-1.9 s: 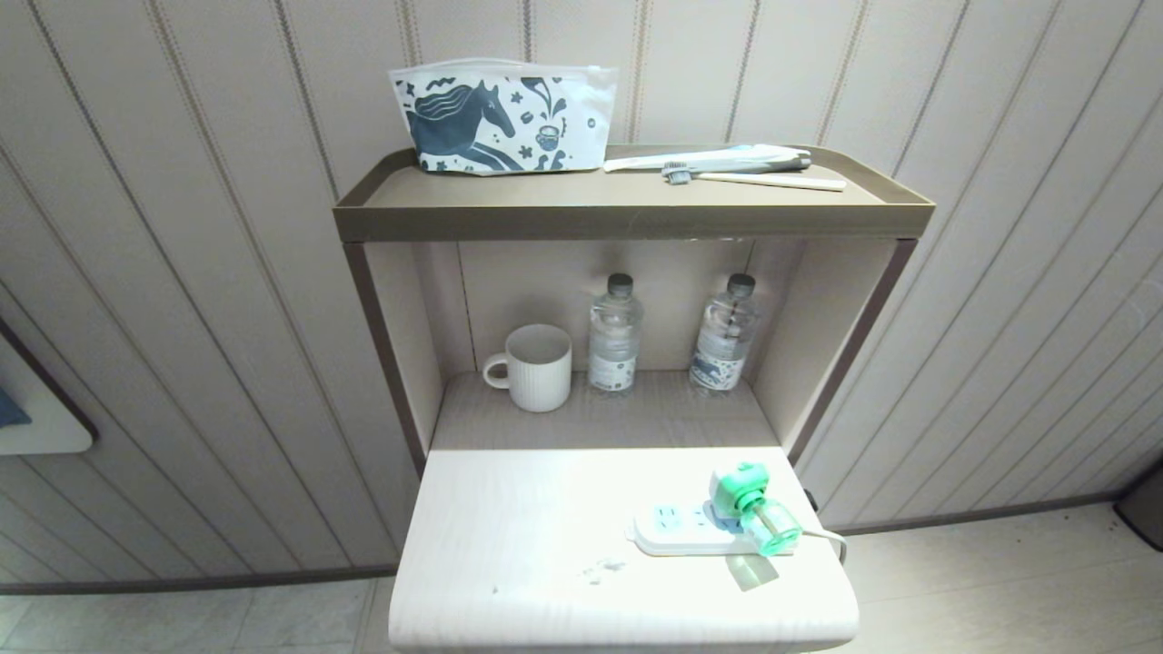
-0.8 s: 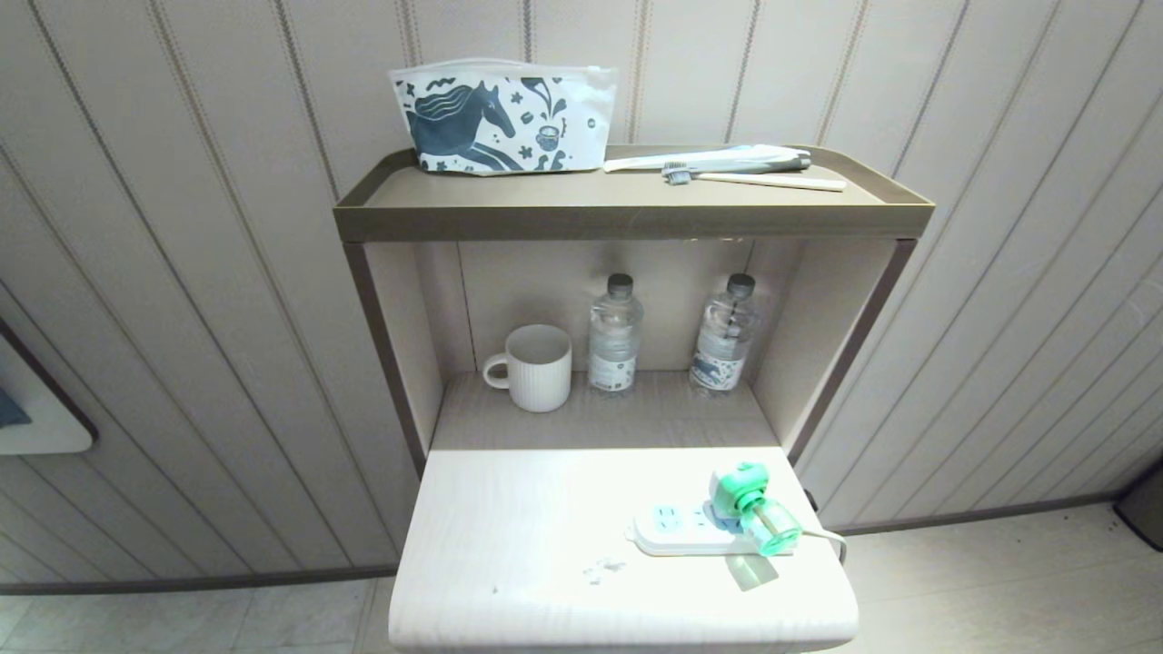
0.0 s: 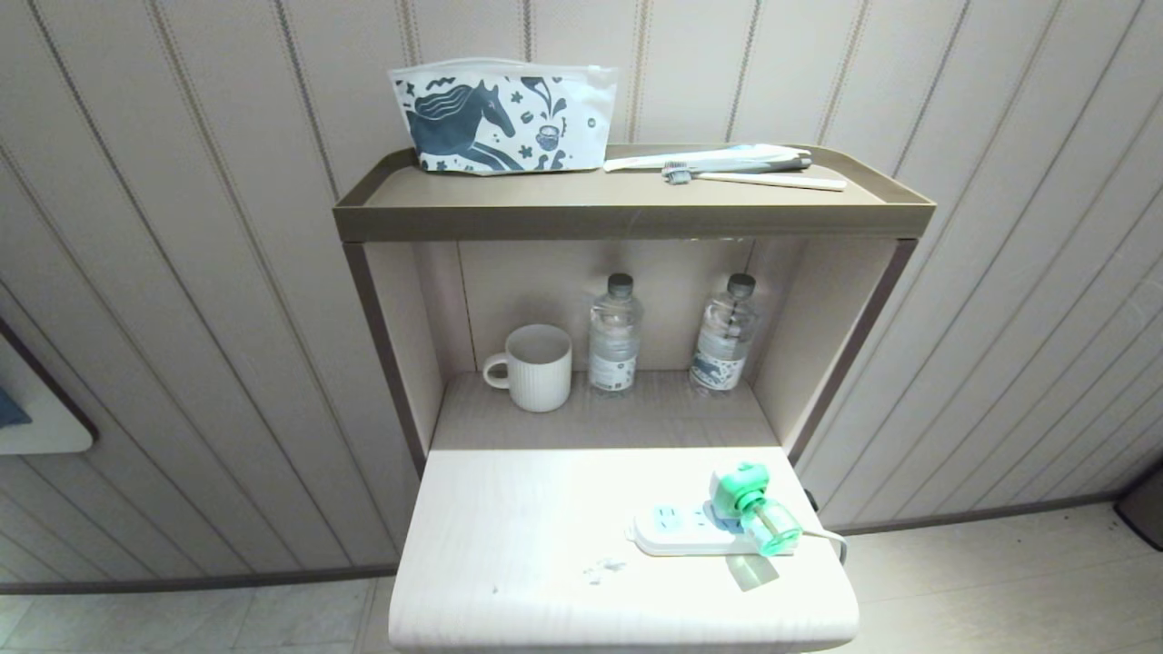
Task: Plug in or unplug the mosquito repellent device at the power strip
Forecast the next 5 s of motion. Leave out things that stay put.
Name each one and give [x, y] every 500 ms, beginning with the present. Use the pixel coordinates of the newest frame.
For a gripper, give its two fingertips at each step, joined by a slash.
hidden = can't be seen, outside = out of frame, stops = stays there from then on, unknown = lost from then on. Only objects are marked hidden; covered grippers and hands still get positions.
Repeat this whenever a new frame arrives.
robot's left gripper: outside outside outside outside outside outside outside [74, 497]/[76, 498] [491, 468]/[493, 469] [658, 533]/[660, 534] [692, 532]/[694, 533]
robot's right gripper: outside [915, 498]/[918, 496] [803, 520]/[854, 490] [748, 529]/[815, 488] [710, 516]/[781, 475] [724, 514]/[760, 492] [724, 518]/[759, 496] [724, 517]/[760, 495] [730, 513]/[766, 492] [720, 521]/[756, 499] [717, 528]/[753, 506]

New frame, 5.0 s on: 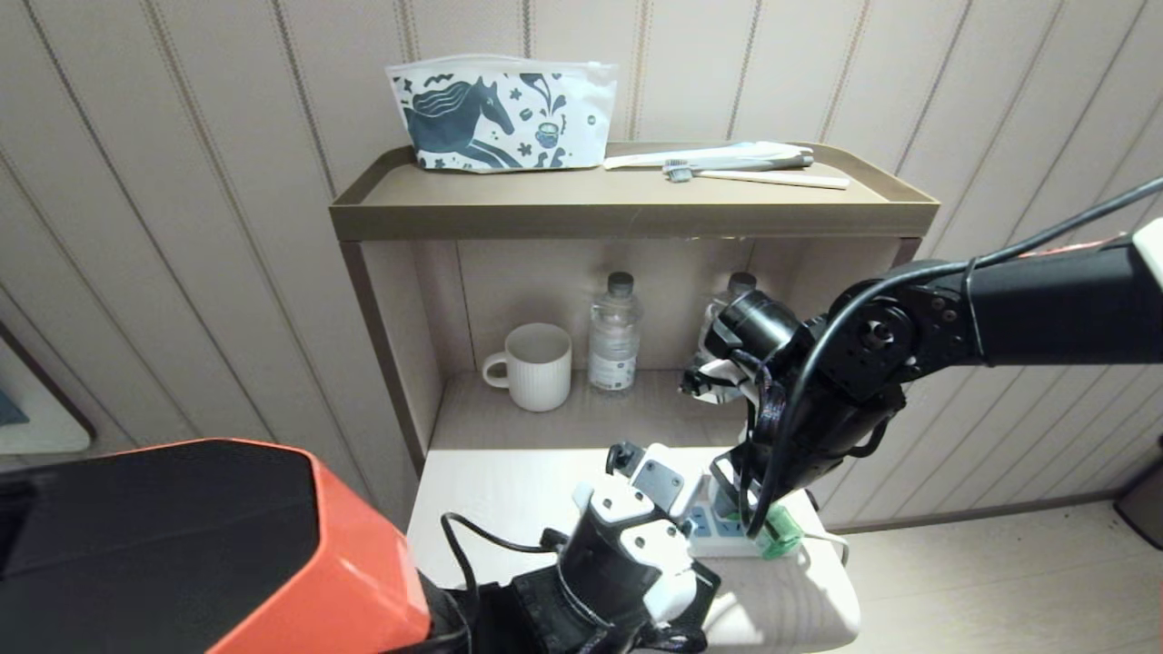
green and white mosquito repellent device: [754, 507] [753, 507] [754, 507] [759, 502] [764, 490] [785, 478] [818, 480] [851, 501] [860, 496] [827, 435] [800, 406]
robot's left gripper: [692, 532]/[694, 533] [688, 532]/[690, 533] [678, 529]/[680, 530] [679, 535]/[681, 536] [681, 530]/[683, 531] [682, 435]/[684, 436] [546, 356]/[549, 357] outside outside outside outside
robot's right gripper: [717, 528]/[753, 506] [716, 529]/[751, 507] [716, 525]/[751, 503] [720, 508]/[756, 485] [727, 497]/[764, 474] [754, 481]/[793, 458] [784, 483]/[824, 459] [814, 501]/[856, 475] [818, 503]/[861, 479] [783, 424]/[834, 411] [770, 393]/[824, 386]

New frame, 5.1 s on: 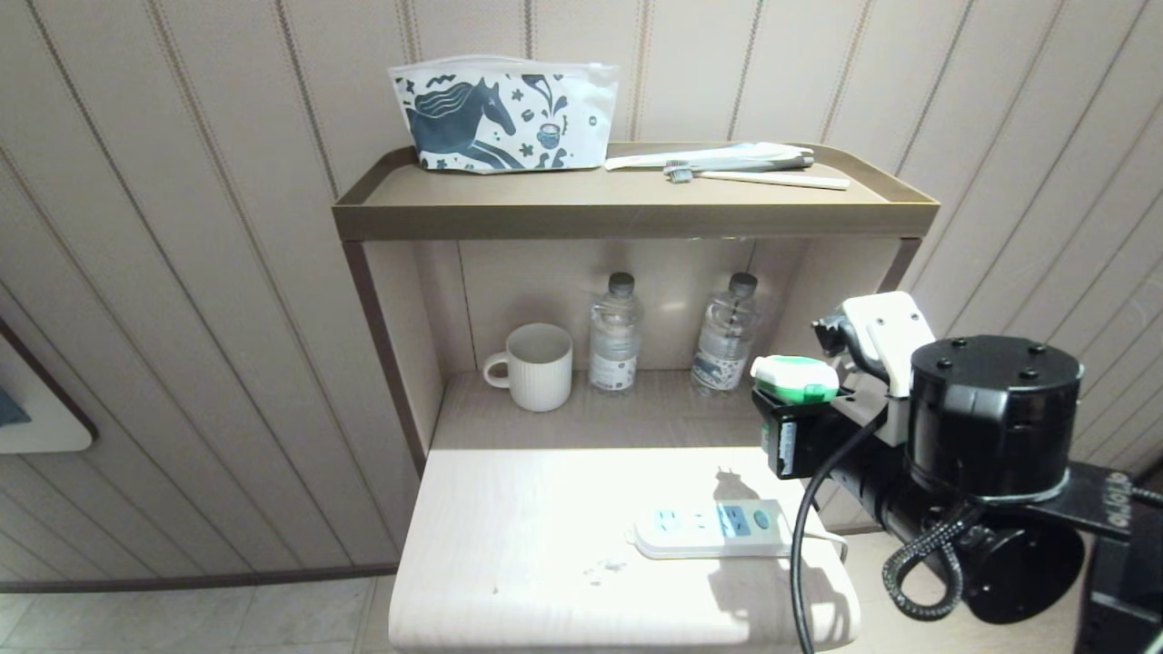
green and white mosquito repellent device: [794, 405] [773, 413] [774, 420] [781, 428] [785, 418] [791, 412] [794, 402] [778, 397] [748, 405] stops
robot's right gripper: [758, 393]/[813, 386] [733, 399]/[788, 388] [732, 412]/[786, 400] [744, 411]/[800, 399] [750, 408]/[807, 397] [755, 395]/[814, 386] [753, 390]/[813, 382] [746, 374]/[809, 368] [711, 396]/[772, 388] [705, 402]/[764, 394] [708, 407]/[768, 399]

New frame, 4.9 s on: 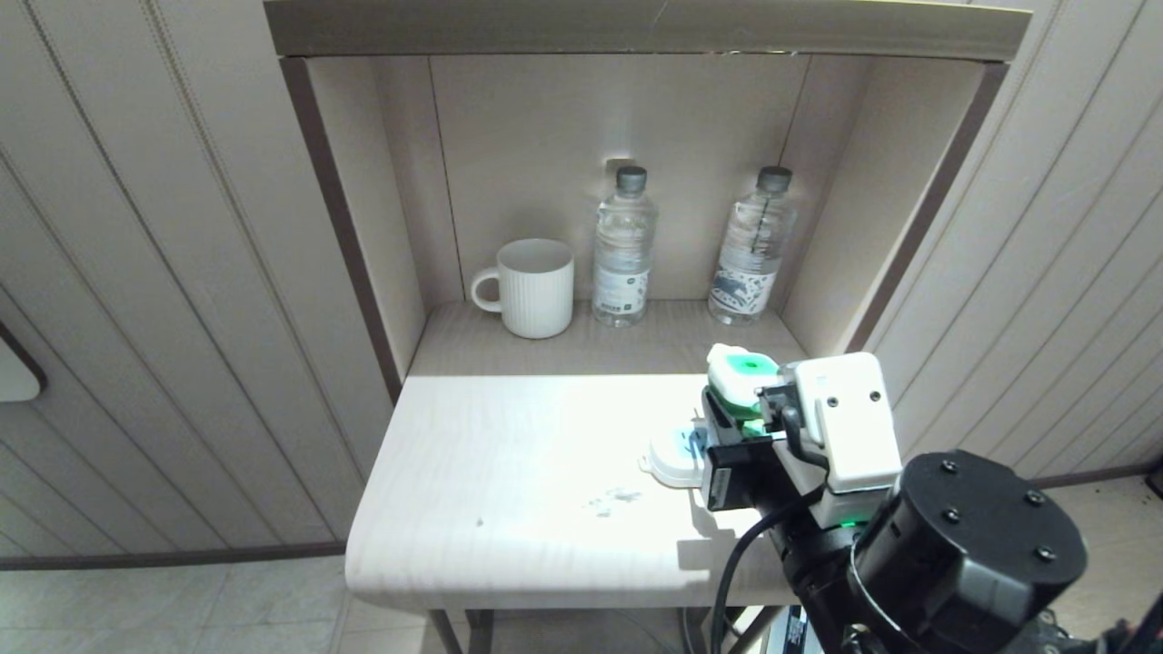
robot's right gripper: [706, 407]/[766, 398] [710, 412]/[770, 403] [708, 417]/[767, 408] [707, 415]/[766, 407] [709, 413]/[768, 405] [696, 413]/[780, 400] [687, 405]/[795, 391] [708, 366]/[837, 353] [731, 338]/[877, 323] [775, 316]/[936, 292] [856, 302]/[941, 286]

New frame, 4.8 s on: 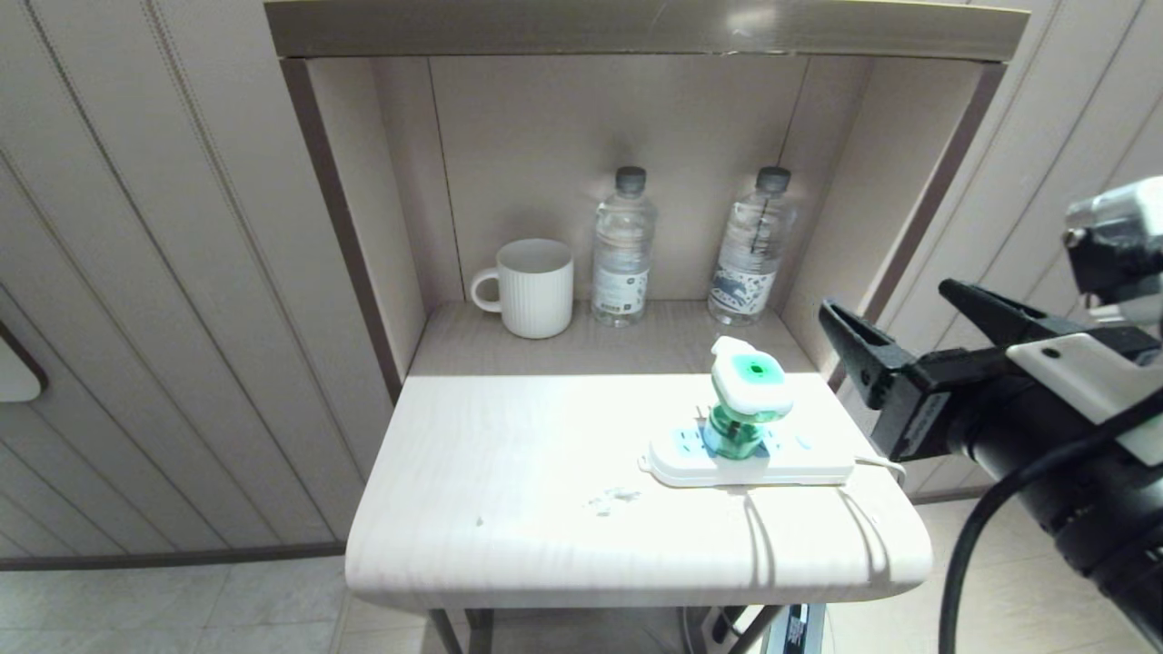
robot's right gripper: [821, 311]/[940, 290] [993, 259]/[999, 258] outside outside outside outside outside outside outside outside outside

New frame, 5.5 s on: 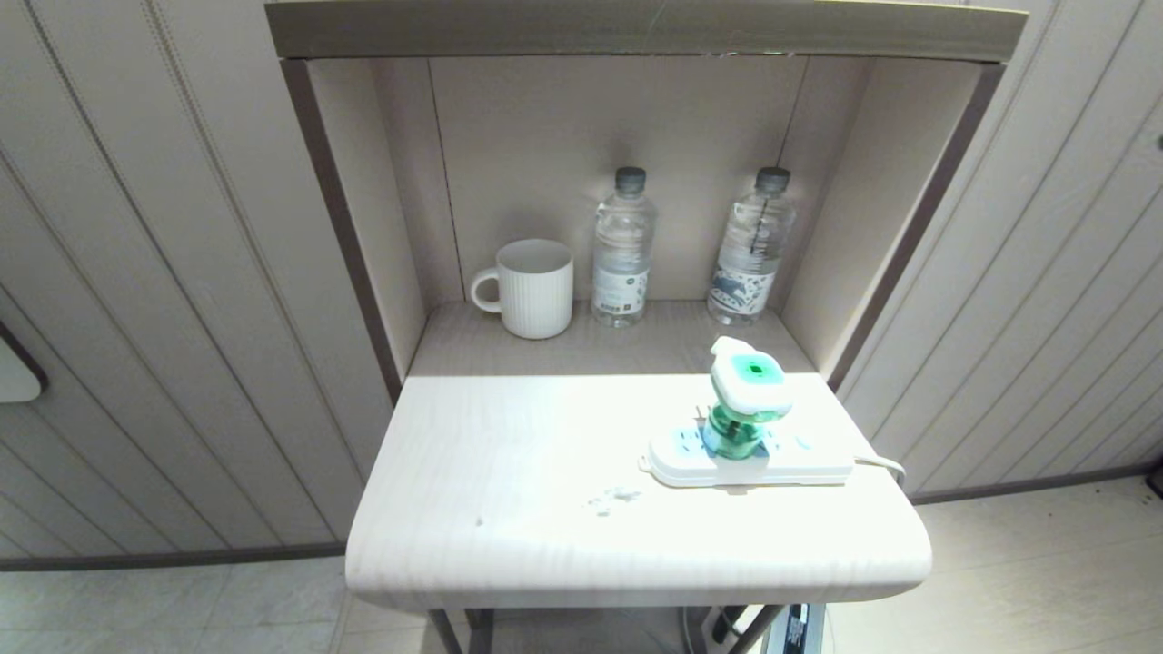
robot's right gripper: [1161, 139]/outside [978, 239]/[983, 240] [878, 271]/[939, 279] [803, 270]/[917, 287] [750, 293]/[879, 304] [725, 314]/[857, 320] [705, 322]/[837, 328] [686, 338]/[818, 339] [679, 340]/[808, 342] [661, 356]/[791, 351] [662, 357]/[790, 353]

